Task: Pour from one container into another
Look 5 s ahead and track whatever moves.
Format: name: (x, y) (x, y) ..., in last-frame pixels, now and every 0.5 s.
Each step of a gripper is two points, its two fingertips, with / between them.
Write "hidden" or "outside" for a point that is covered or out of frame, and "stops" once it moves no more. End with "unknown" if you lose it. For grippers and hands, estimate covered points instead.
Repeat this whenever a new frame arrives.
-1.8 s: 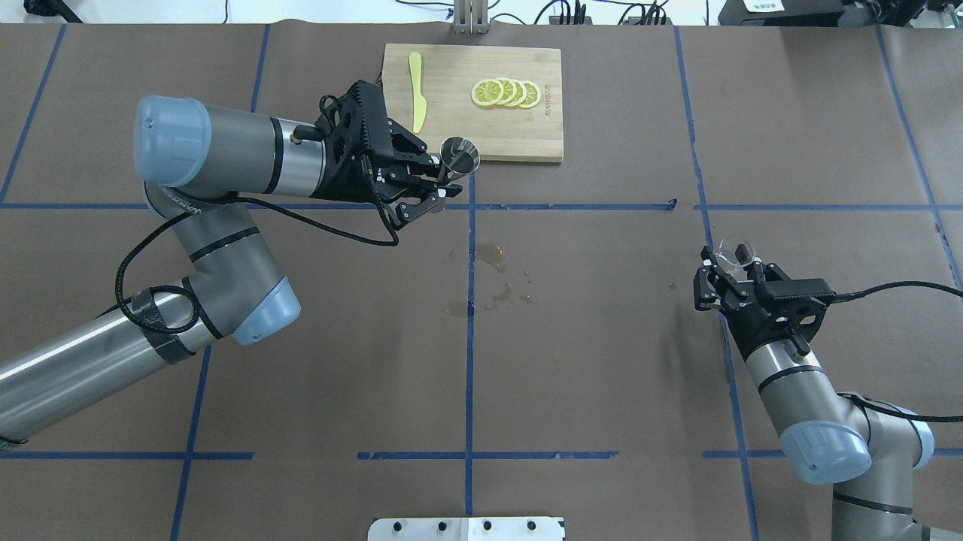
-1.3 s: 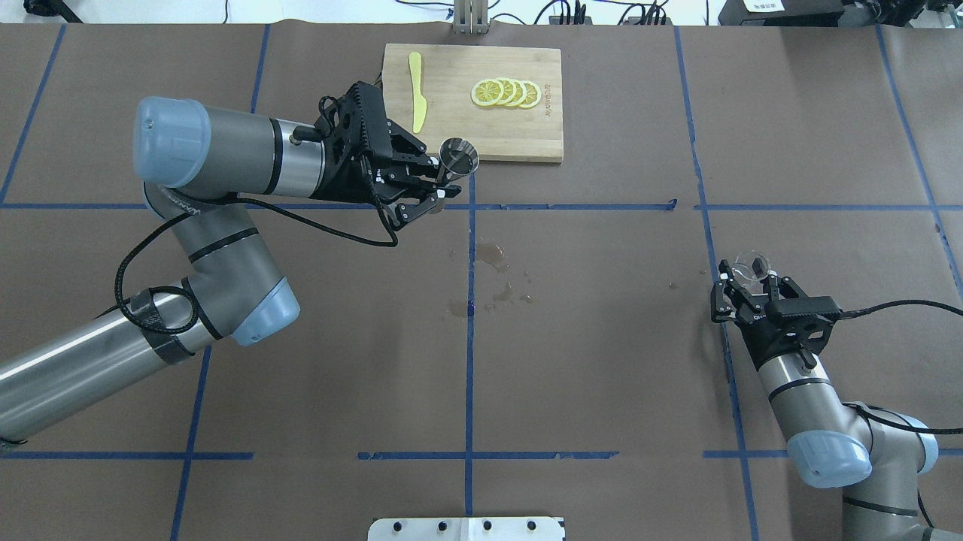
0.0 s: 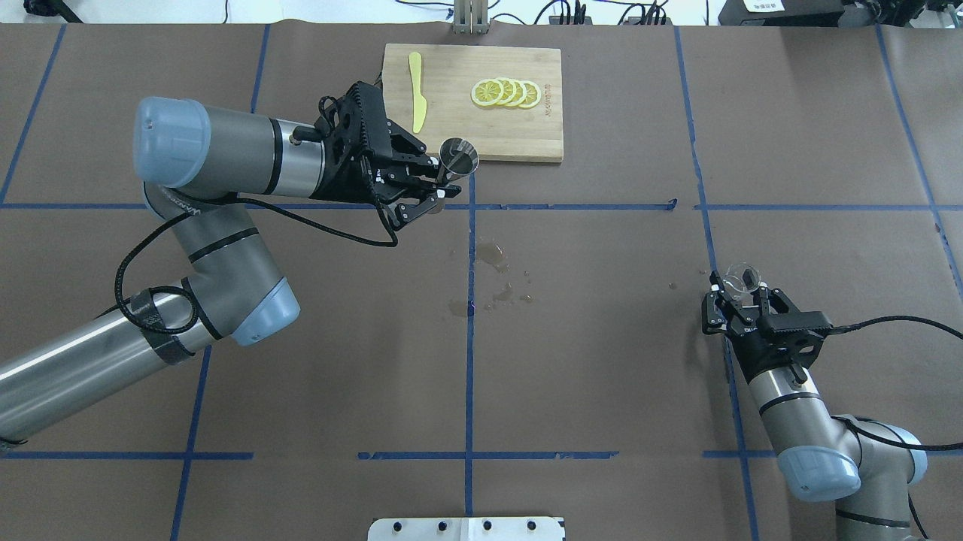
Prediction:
steel jigger: (450, 171) (450, 171) (450, 171) (450, 171) (450, 171) (450, 171) (450, 170) (449, 167) (447, 166) (442, 162) (409, 158)
robot's left gripper: (460, 179)/(462, 193) (460, 179)/(462, 193) (460, 179)/(462, 193) (460, 179)/(462, 194) (460, 179)/(462, 193) (460, 179)/(462, 194) (459, 177)/(462, 191) (459, 173)/(462, 188) (458, 172)/(461, 186) (455, 168)/(459, 183) (424, 165)/(428, 179)
robot's right gripper: (716, 278)/(745, 276) (716, 278)/(745, 277) (713, 282)/(753, 280) (708, 284)/(763, 281) (706, 265)/(764, 263) (698, 244)/(759, 238) (730, 193)/(787, 188) (835, 138)/(895, 133) outside outside outside

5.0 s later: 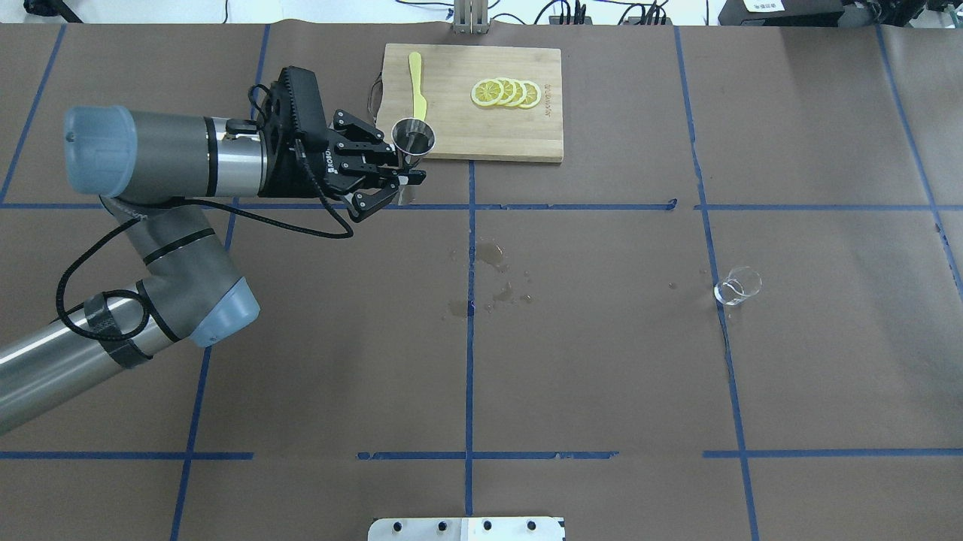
steel jigger: (409, 158) (299, 154) (178, 159) (159, 132) (142, 111) (143, 132) (136, 153) (116, 174) (135, 214) (163, 252) (177, 274)
robot's left gripper: (424, 165)/(428, 179) (318, 161)/(323, 174) (202, 157)/(209, 167) (156, 119)/(166, 125) (161, 107)/(174, 109) (158, 128)/(172, 127) (147, 154)/(161, 151) (123, 171)/(137, 168) (137, 203)/(151, 200) (169, 244)/(183, 243) (184, 270)/(198, 269)

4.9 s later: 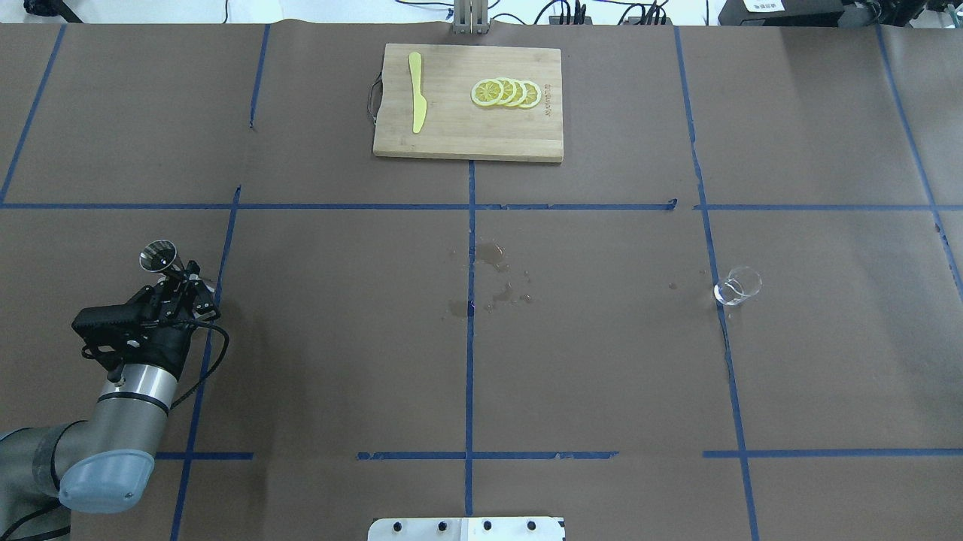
steel jigger: (176, 270) (179, 285) (179, 293) (179, 295) (179, 296) (178, 296) (178, 297) (178, 301) stops
robot's left gripper: (182, 265)/(195, 264) (187, 282)/(200, 280) (185, 287)/(198, 286) (185, 290)/(198, 289) (185, 290)/(198, 289) (184, 290)/(197, 289) (181, 289)/(196, 288) (180, 290)/(198, 288) (180, 291)/(199, 289) (178, 293)/(203, 291) (172, 294)/(207, 292)

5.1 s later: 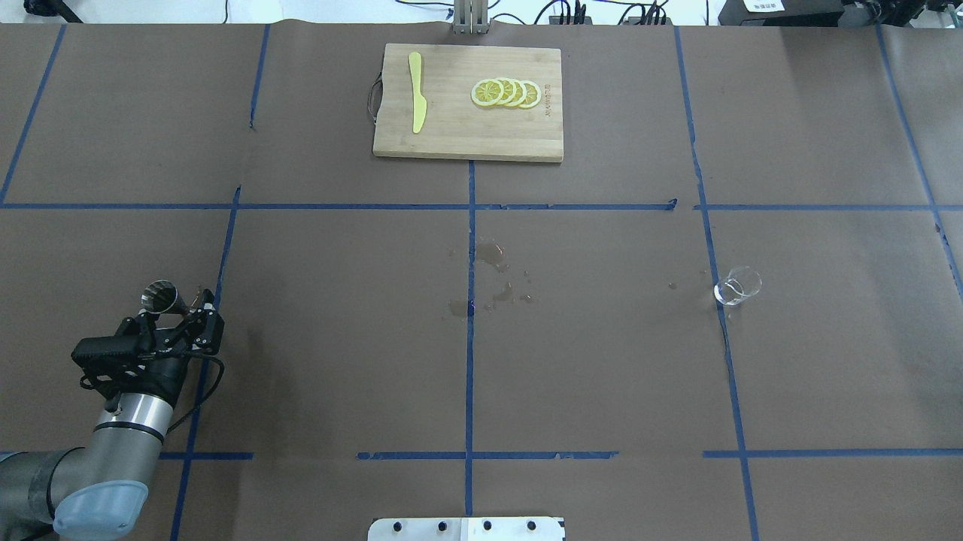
robot's left gripper: (166, 295)/(208, 292) (148, 291)/(206, 287) (133, 277)/(192, 271) (96, 261)/(155, 254) (60, 250)/(126, 253) (83, 228)/(151, 245) (168, 207)/(238, 226) (303, 188)/(375, 214) (357, 122)/(425, 161) (265, 26)/(322, 76) outside

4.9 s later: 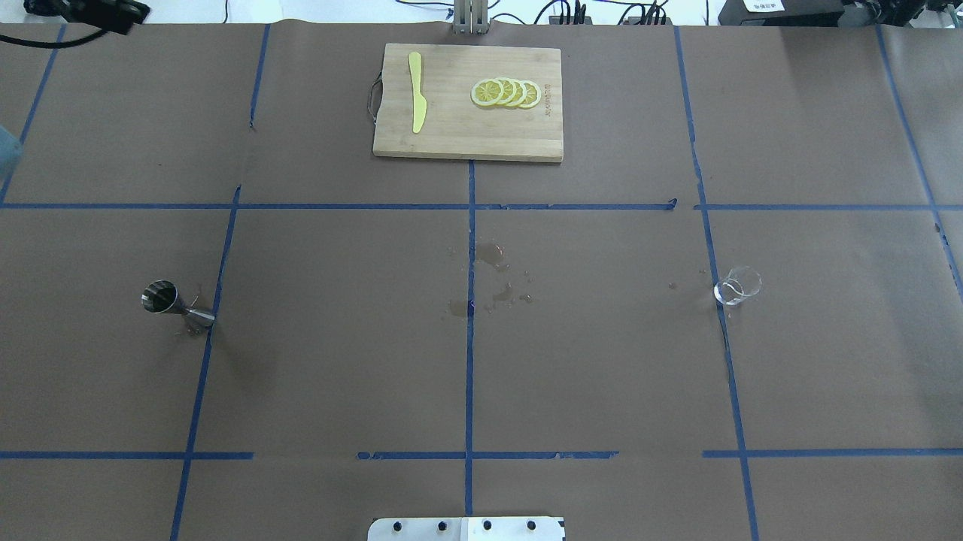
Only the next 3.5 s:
robot's left gripper: outside/(147, 14) outside outside outside stops

